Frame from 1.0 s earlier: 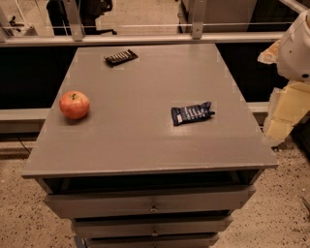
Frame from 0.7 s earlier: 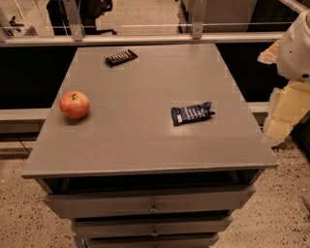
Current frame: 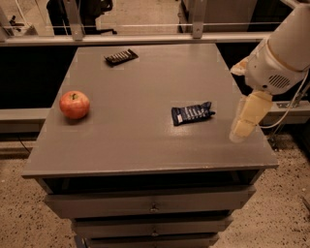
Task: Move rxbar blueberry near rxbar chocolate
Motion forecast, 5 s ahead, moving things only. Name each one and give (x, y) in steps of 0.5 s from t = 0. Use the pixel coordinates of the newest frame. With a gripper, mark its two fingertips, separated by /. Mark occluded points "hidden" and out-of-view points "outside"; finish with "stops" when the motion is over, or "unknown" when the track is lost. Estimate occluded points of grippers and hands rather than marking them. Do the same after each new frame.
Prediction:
blue rxbar blueberry bar: (192, 114) (192, 114) (192, 114) (192, 114) (192, 114) (193, 114) (193, 113) (216, 95) (236, 72) (222, 69) (184, 57)
robot gripper: (235, 139)/(232, 71) (220, 135)/(220, 74) (205, 131)/(209, 77) (192, 127)/(199, 84) (187, 123)/(191, 97) (186, 122)/(189, 103) (186, 119)/(190, 103) (209, 102)/(212, 85) (229, 79)/(233, 61) (215, 75)/(219, 59) (177, 62)/(181, 50)

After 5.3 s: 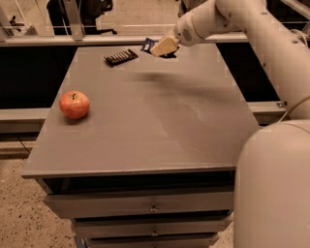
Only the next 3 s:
blue rxbar blueberry bar: (159, 48) (144, 54) (137, 60) (139, 61) stops
robot gripper: (152, 53)/(156, 44) (136, 58)/(140, 49) (128, 63)/(133, 55) (132, 64)/(135, 55) (134, 64)/(139, 54) (139, 64)/(147, 49) (156, 56)/(163, 41)

